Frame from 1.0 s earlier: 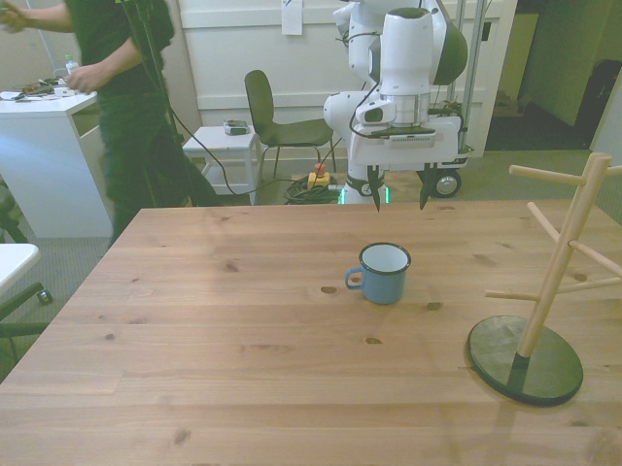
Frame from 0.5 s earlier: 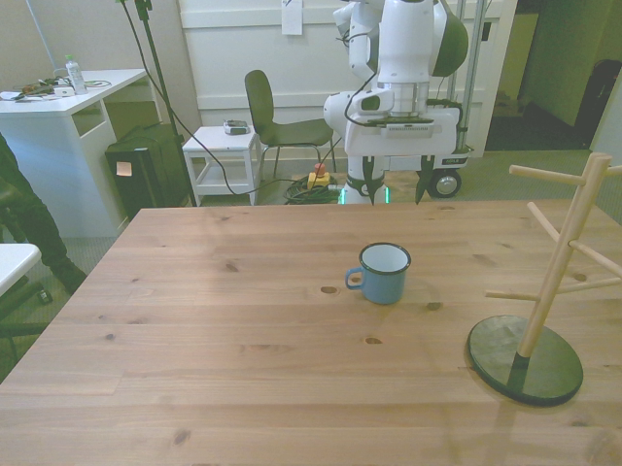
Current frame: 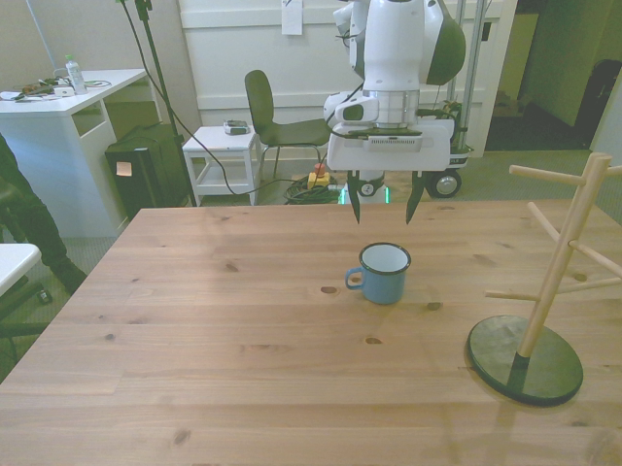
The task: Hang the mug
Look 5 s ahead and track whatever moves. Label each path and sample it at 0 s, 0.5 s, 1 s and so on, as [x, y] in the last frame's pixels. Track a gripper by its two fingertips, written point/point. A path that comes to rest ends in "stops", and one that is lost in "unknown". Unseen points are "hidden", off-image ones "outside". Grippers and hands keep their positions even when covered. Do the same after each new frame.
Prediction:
blue mug: [382, 274] [382, 274] [382, 274] [382, 274] [382, 274] [386, 275] [389, 275] [420, 246] [457, 211] [492, 183] [519, 183]
gripper: [360, 219]/[404, 220] [379, 238]/[424, 240] [384, 252]/[429, 256] [387, 260]/[432, 263] [399, 269]/[435, 272] [408, 275]/[422, 276] [413, 276]/[413, 276] [440, 256]/[440, 256] [483, 199]/[483, 199] [521, 184]/[521, 184] [549, 181]/[549, 181]

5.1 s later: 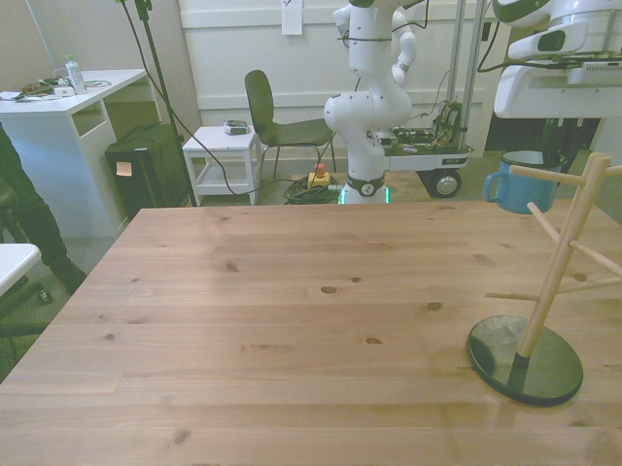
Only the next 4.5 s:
blue mug: [525, 183] [533, 181] [538, 181] [547, 185] [555, 190] [558, 198] [556, 205] [537, 231] [522, 250] [527, 253]
gripper: [553, 182]/[553, 182] [564, 180]/[564, 180] [569, 180]/[569, 180] [578, 185]/[578, 185] [589, 191]/[589, 191] [593, 202]/[593, 202] [591, 209]/[591, 209] [585, 208]/[592, 208] [567, 192]/[600, 194] [505, 156]/[558, 155]

